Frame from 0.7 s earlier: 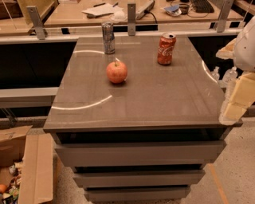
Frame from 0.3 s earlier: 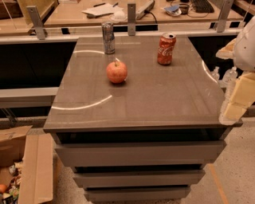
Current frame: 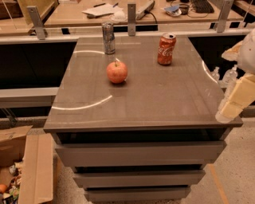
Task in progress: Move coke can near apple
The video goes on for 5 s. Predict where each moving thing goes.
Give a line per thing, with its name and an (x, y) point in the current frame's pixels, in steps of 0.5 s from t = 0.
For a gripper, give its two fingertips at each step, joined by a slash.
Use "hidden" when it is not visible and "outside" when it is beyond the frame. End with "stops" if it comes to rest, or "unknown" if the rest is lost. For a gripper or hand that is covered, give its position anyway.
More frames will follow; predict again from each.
red coke can: (166, 49) (166, 49) (166, 49) (166, 49) (166, 49) (166, 49) (166, 49) (166, 49) (164, 49) (163, 49) (158, 49)
robot gripper: (220, 119)/(223, 56) (212, 107)/(233, 57) (204, 93)/(233, 54) (198, 82)/(231, 50) (187, 81)/(218, 51) (172, 77)/(202, 51) (161, 71)/(190, 47) (153, 65)/(178, 44) (152, 59)/(170, 44) (151, 55)/(160, 44) (148, 53)/(152, 45)

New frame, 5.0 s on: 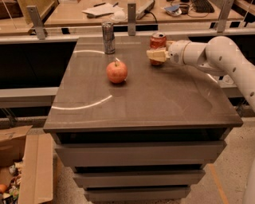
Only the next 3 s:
red coke can: (158, 49) (149, 54) (143, 59) (140, 63) (138, 65) (139, 67) (139, 69)
robot gripper: (148, 53)/(152, 45) (140, 58)/(144, 49) (134, 63)/(138, 54) (130, 67)/(134, 58) (129, 71)/(134, 61) (131, 78)/(139, 61) (136, 86)/(146, 59)

